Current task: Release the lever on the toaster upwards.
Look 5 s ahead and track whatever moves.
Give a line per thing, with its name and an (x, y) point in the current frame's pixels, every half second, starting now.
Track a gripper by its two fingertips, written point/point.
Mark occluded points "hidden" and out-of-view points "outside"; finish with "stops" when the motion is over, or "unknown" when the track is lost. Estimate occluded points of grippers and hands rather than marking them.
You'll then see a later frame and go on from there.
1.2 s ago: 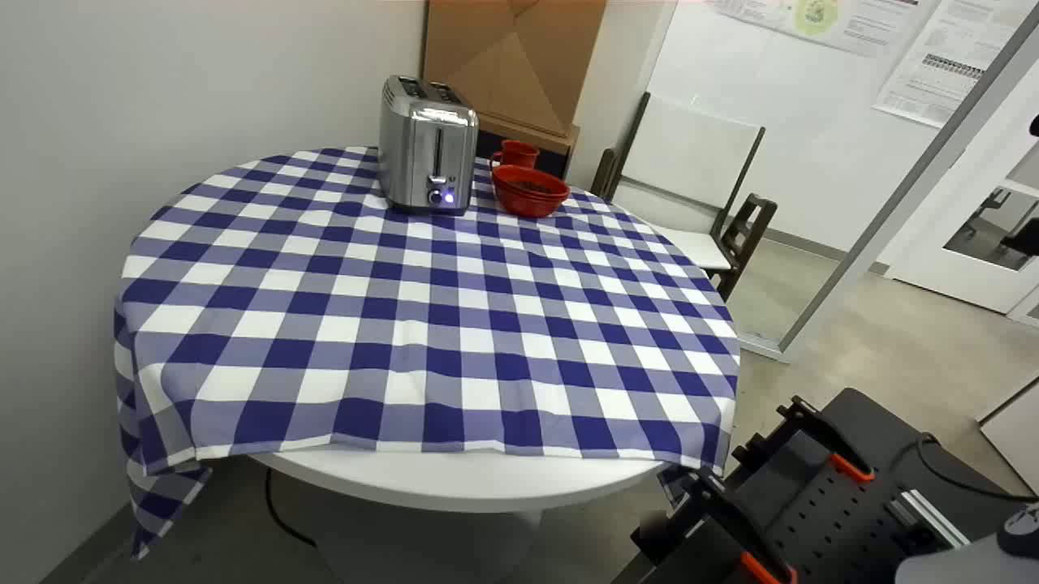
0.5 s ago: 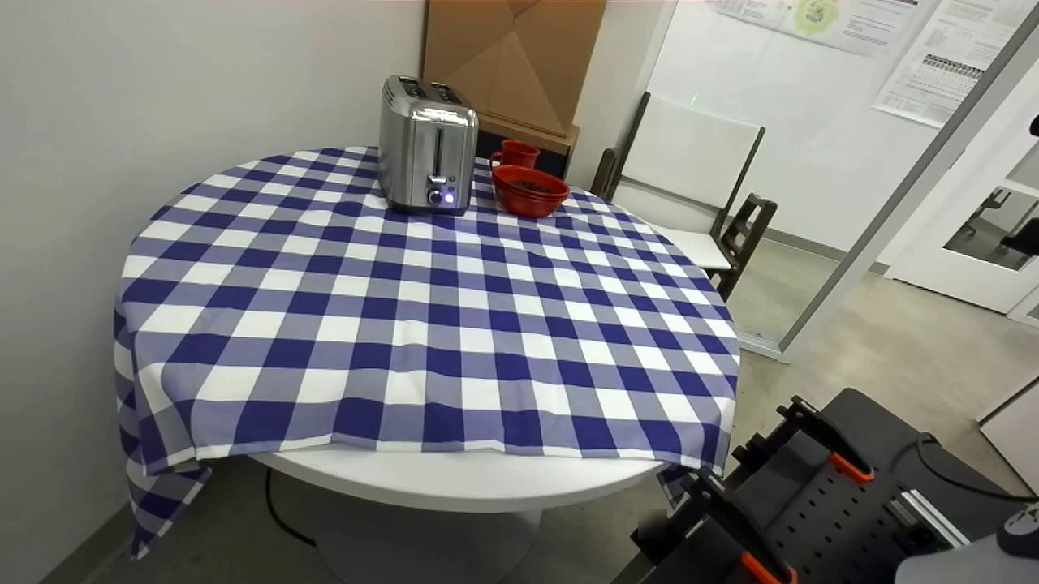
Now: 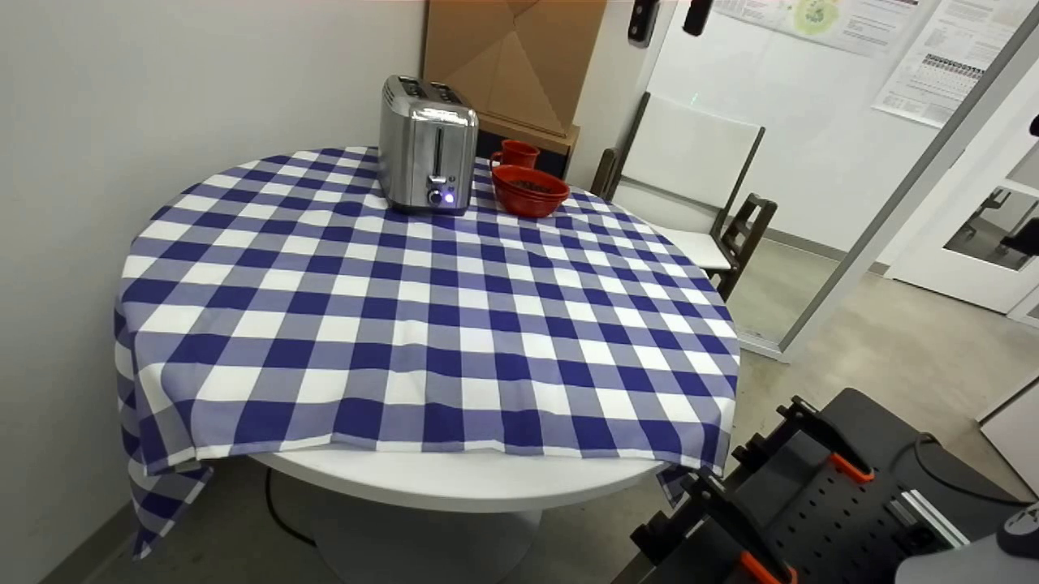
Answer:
gripper: (690, 31)/(639, 44) (642, 108)/(594, 127) (588, 149)/(542, 165) (556, 176)/(511, 191) (538, 194)/(494, 208) (518, 190)/(474, 206) (509, 192)/(466, 208) (501, 193)/(458, 210) (496, 191)/(453, 206) stops

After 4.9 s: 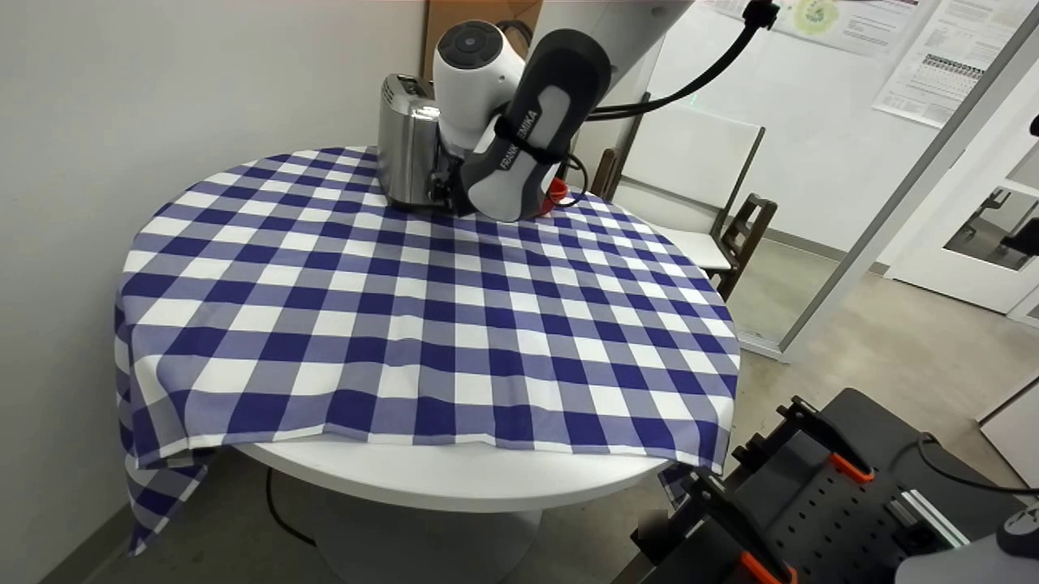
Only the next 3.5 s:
toaster lever: (437, 177) (437, 177) (437, 177) (440, 140) (440, 140) hidden (440, 140) (440, 140)
gripper: (493, 188)/(449, 202) (493, 188)/(449, 201) (495, 188)/(451, 202) (496, 188)/(452, 202) (493, 192)/(449, 205) (482, 207)/(437, 219) (504, 236)/(456, 245) (552, 265)/(502, 275)

